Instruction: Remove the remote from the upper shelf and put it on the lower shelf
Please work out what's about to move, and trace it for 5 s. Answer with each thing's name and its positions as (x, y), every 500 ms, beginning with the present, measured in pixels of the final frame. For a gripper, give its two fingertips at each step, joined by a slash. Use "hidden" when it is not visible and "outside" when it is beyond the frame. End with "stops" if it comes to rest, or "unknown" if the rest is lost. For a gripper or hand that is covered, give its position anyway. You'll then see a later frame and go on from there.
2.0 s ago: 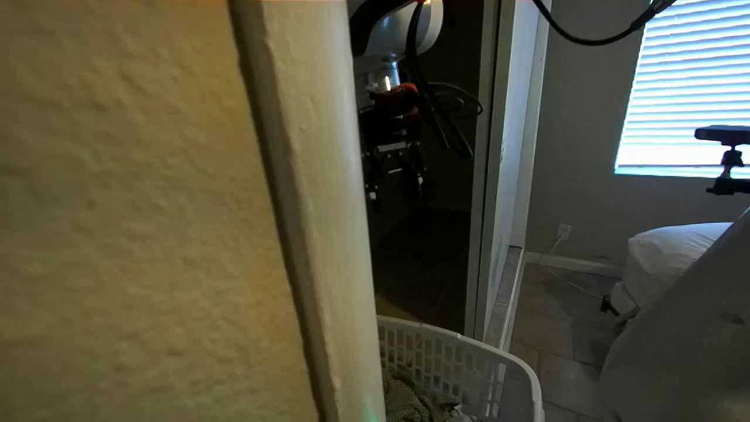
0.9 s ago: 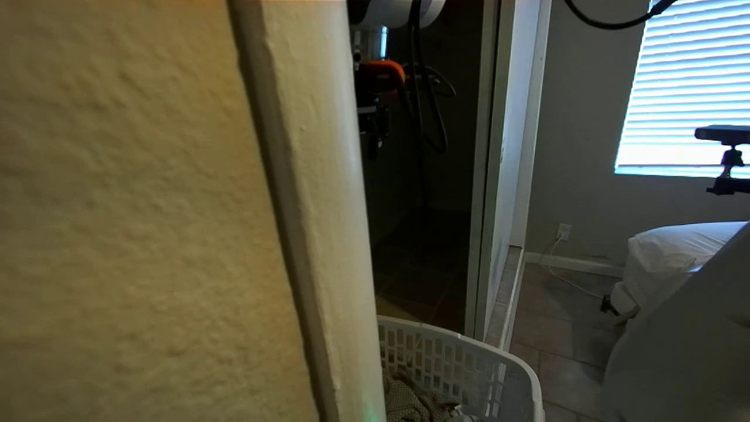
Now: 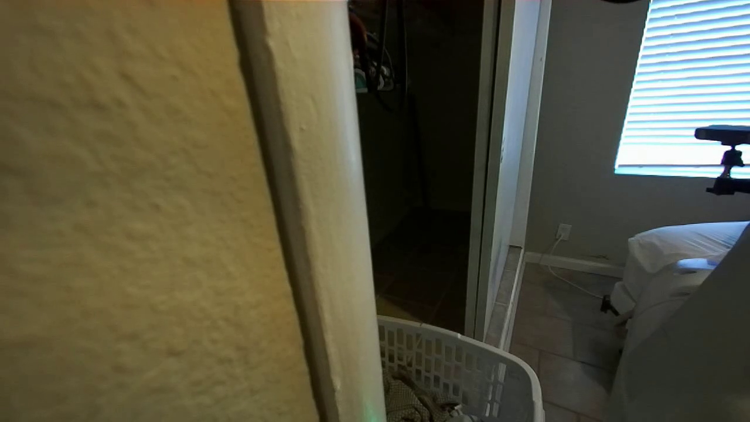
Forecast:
black robot gripper: (270, 56)/(302, 64) (256, 20)/(289, 31) outside outside outside outside outside outside outside outside outside

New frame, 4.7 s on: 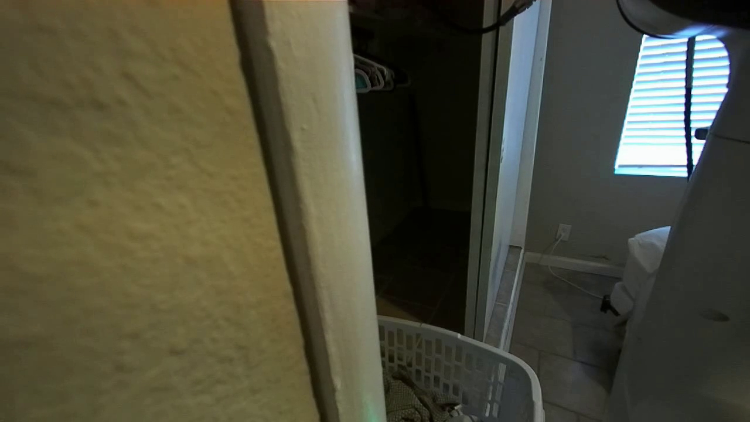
black robot gripper: outside outside outside outside outside outside outside (255, 58)/(267, 62) (277, 84)/(288, 89) (294, 101)/(306, 106) (313, 112)/(324, 117)

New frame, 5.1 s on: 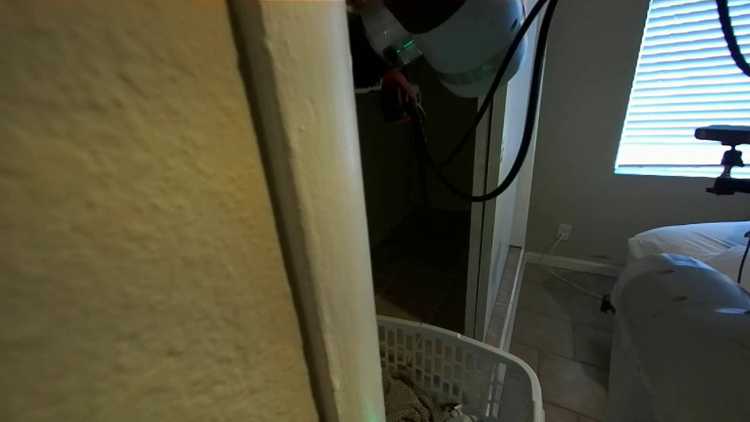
black robot gripper: (315, 114)/(327, 118) (326, 120)/(338, 125) (318, 120)/(330, 125) (305, 120)/(316, 125) (274, 125)/(286, 129) (242, 127)/(253, 132) (222, 129)/(234, 134) (213, 129)/(225, 134) (208, 129)/(222, 134) (199, 126)/(228, 135) (199, 116)/(232, 127)

